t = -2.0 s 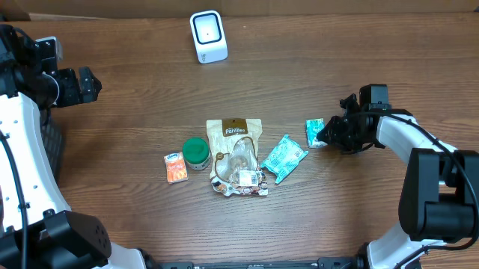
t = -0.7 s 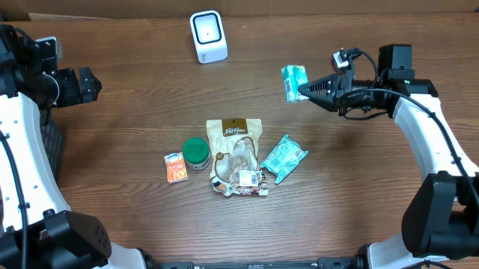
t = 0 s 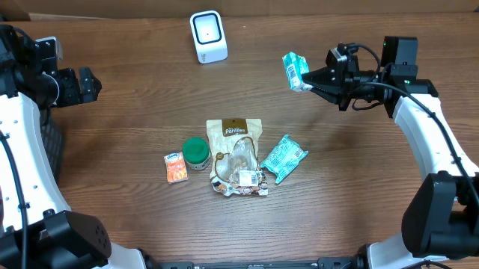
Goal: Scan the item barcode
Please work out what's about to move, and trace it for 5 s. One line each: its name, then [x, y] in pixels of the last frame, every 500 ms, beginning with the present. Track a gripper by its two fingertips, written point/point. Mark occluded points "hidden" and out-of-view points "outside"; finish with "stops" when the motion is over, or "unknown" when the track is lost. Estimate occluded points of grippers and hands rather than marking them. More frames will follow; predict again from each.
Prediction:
small teal tissue pack: [296, 72] [276, 106] [273, 51] [255, 33] [232, 29] [210, 25] [255, 17] [328, 67] [370, 131] [371, 143] [372, 142]
robot's right gripper: [302, 83]/[302, 83] [279, 109]/[279, 109] [286, 57]/[286, 57] [225, 24]/[225, 24] [217, 28]/[217, 28] [219, 34]/[219, 34] [239, 10]/[239, 10] [360, 86]/[360, 86] [377, 135]/[377, 135] [372, 135]/[384, 144] [329, 133]/[340, 138]

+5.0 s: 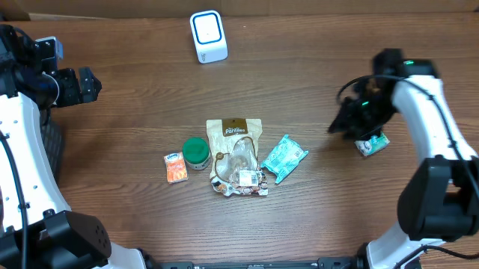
robot's right gripper: [329, 133]/[340, 138] [293, 169]/[298, 170] [262, 151]/[267, 153] [257, 171]/[263, 173] [290, 174]/[299, 176] [302, 139]/[314, 142] [309, 172]/[315, 174] [286, 185]/[292, 186] [279, 168]/[284, 168] [288, 124]/[313, 121] [283, 127]/[302, 122]

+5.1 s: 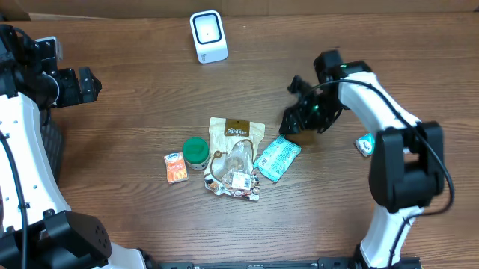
large teal wipes packet: [278, 158] [278, 158] [277, 158] [283, 132] [291, 98] [287, 82] [272, 60] hidden hidden hidden hidden
robot's right gripper: [282, 136]/[299, 131] [280, 145]/[295, 141] [285, 151]/[286, 151] [288, 124]/[289, 124] [309, 92]/[309, 92] [306, 87]/[306, 87] [288, 27]/[288, 27] outside outside [228, 4]/[228, 4] [212, 12]/[212, 12]

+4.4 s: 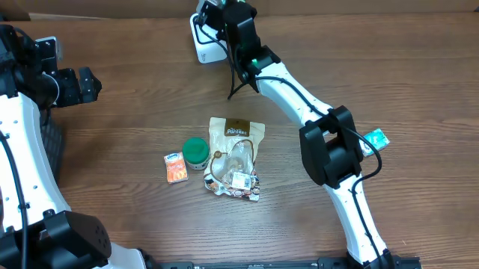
large teal wipes packet: hidden hidden [210, 15] [243, 10] [323, 73] [356, 124] [360, 132] stops
robot's left gripper: [54, 95]/[95, 87] [54, 95]/[95, 87] [54, 95]/[95, 87] [54, 95]/[95, 87] [54, 95]/[95, 87] [54, 95]/[95, 87] [54, 95]/[95, 87] [54, 95]/[95, 87] [52, 91]/[94, 83] [67, 86]/[100, 76] [77, 56]/[77, 56]
robot's right gripper: [229, 3]/[230, 3] [214, 11]/[214, 10] [212, 13]/[212, 13] outside [351, 74]/[351, 74] [368, 123]/[372, 125] [342, 104]/[358, 110] [258, 129]/[274, 130] [248, 154]/[263, 155] [256, 149]/[270, 151] [245, 157]/[249, 157]

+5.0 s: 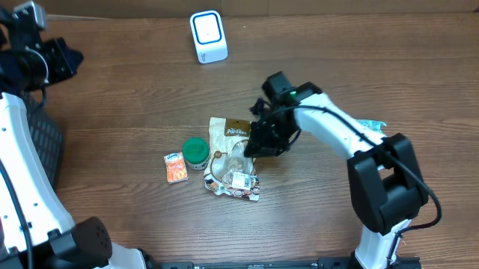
beige and brown snack pouch: [234, 158] [236, 159] [238, 160] [257, 150] [286, 131] [284, 132] [278, 138] [271, 155] stops
robot's left gripper: [77, 56]/[77, 56] [82, 53]/[82, 53] [84, 58]/[84, 57] [84, 58]/[85, 58] [87, 62]/[87, 61] [94, 62]/[95, 61] [94, 61]/[95, 61] [95, 62]/[95, 62] [118, 63]/[118, 63] [180, 65]/[180, 65] [189, 64]/[190, 64]
robot's right gripper: [245, 157]/[249, 157] [218, 175]/[224, 175] [229, 177]/[237, 178] [266, 159]/[275, 159] [290, 97]/[300, 97] [291, 104]/[300, 105] [261, 122]/[270, 121] [262, 159]/[270, 156] [309, 120]/[321, 122] [310, 168]/[320, 170] [295, 185]/[305, 186]

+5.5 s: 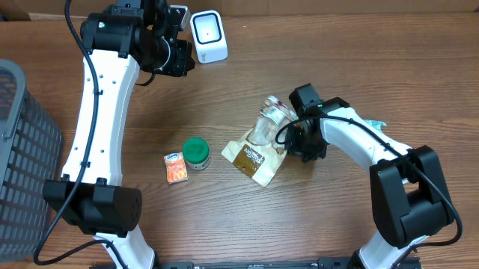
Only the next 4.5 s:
robot's left gripper: [189, 64]/[189, 64] [204, 70]/[204, 70] [245, 94]/[246, 94] [258, 97]/[258, 97] [259, 99]/[259, 99] [259, 104]/[259, 104] [263, 106]/[263, 106] [268, 110]/[268, 110] [269, 113]/[269, 113] [269, 114]/[269, 114]
robot's right gripper: [290, 153]/[299, 155] [296, 128]/[305, 130] [294, 132]/[302, 135] [288, 145]/[295, 149] [285, 143]/[292, 148] [285, 142]/[292, 147] [285, 142]/[292, 147] [285, 141]/[292, 146] [285, 139]/[291, 144] [264, 147]/[270, 152]

